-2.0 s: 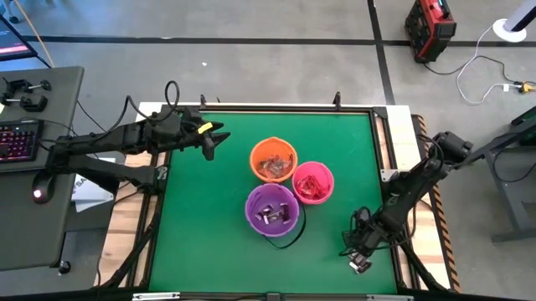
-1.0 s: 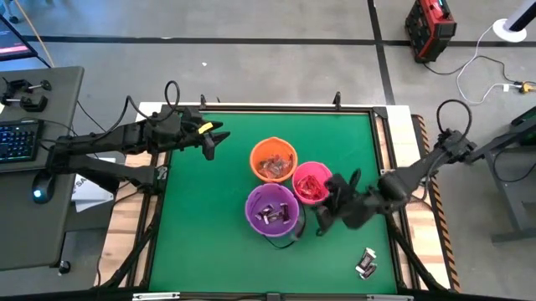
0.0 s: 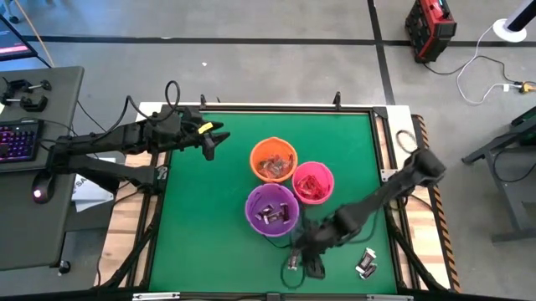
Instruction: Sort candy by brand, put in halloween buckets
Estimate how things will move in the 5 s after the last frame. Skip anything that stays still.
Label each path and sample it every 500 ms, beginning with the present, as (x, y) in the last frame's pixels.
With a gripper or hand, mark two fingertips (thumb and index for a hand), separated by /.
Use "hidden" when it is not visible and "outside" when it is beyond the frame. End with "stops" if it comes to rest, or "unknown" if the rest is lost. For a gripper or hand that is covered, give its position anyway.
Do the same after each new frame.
brown and silver wrapped candy: (294, 257) hidden hidden hidden hidden (306, 236) (265, 209) (276, 218) stops
robot's left gripper: (223, 125)/(230, 133) (224, 126)/(230, 134) (226, 127)/(232, 135) (231, 131)/(237, 139) stops
robot's right gripper: (301, 265)/(300, 251) (305, 265)/(296, 253) (302, 264)/(290, 255) (298, 264)/(286, 257) (302, 259)/(302, 258) (312, 231)/(312, 231) (268, 208)/(268, 207) (287, 219)/(288, 206) (348, 234)/(352, 223) (365, 260)/(377, 256) (369, 256)/(381, 253)

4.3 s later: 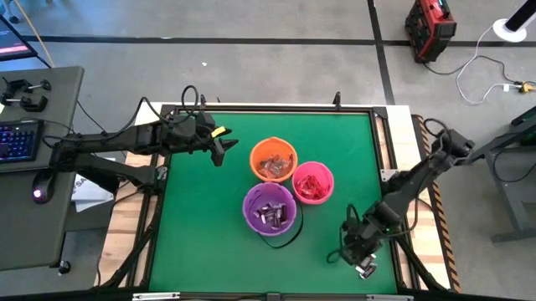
brown and silver wrapped candy: (366, 260) (364, 261) (362, 261) (355, 258) (327, 238) (300, 218) (276, 204) (267, 215) (264, 219) stops
small brown wrapped candy: (368, 271) (371, 274) (375, 277) (378, 279) stops
robot's right gripper: (356, 264)/(365, 258) (369, 259)/(381, 256) (364, 259)/(376, 256) (367, 257)/(367, 257) (345, 240)/(345, 240) (301, 204)/(301, 204) (277, 193)/(278, 191) (321, 232)/(327, 222) (366, 272)/(377, 268) (365, 265)/(376, 262) (362, 262)/(363, 262)

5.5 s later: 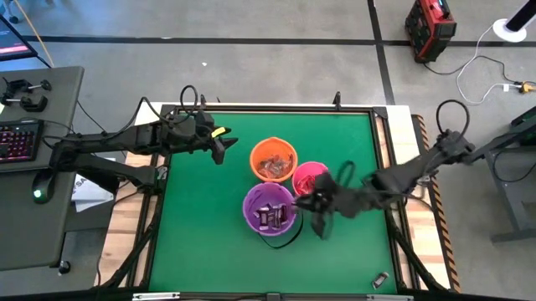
brown and silver wrapped candy: (296, 207) (275, 203) (269, 206) stops
small brown wrapped candy: (379, 280) (379, 280) (379, 280) (379, 280) (379, 280) (378, 279) hidden (302, 223) hidden (255, 209) (255, 209)
robot's left gripper: (231, 130)/(237, 139) (232, 133)/(238, 141) (233, 132)/(239, 140) (234, 131)/(239, 139) (233, 131)/(239, 139) (233, 131)/(239, 139) (233, 130)/(239, 138) (225, 114)/(230, 123) (227, 134)/(229, 145) (224, 152)/(223, 162) (212, 159)/(212, 159)
robot's right gripper: (297, 203)/(297, 203) (274, 204)/(277, 196) (329, 242)/(335, 230) (371, 282)/(385, 277) (373, 283)/(385, 276) (378, 285)/(386, 276) (381, 281)/(382, 280) (335, 247)/(335, 246) (280, 205)/(280, 204) (277, 206)/(280, 193) (303, 187)/(304, 183)

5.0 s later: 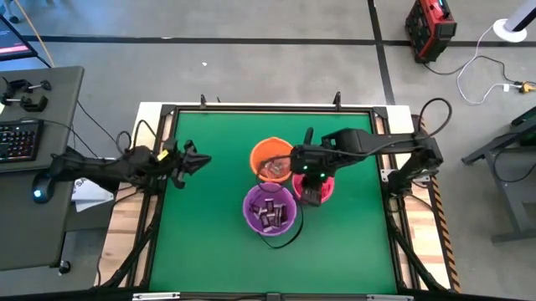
robot's right gripper: (303, 187)/(304, 183) (327, 190)/(327, 190) (336, 171)/(336, 171) (342, 169)/(342, 169) (334, 182)/(334, 182) (337, 181)/(337, 181) stops

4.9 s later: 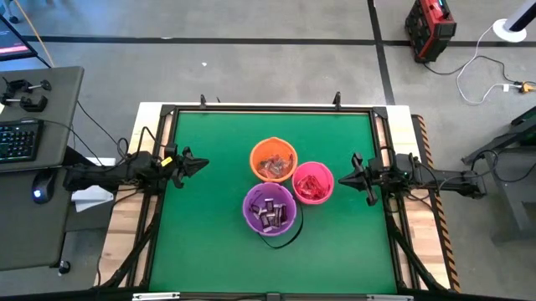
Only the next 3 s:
human hand: outside outside outside (4, 238)/(17, 226) (20, 201)/(38, 185) (25, 194)/(37, 174) (26, 194)/(37, 174)

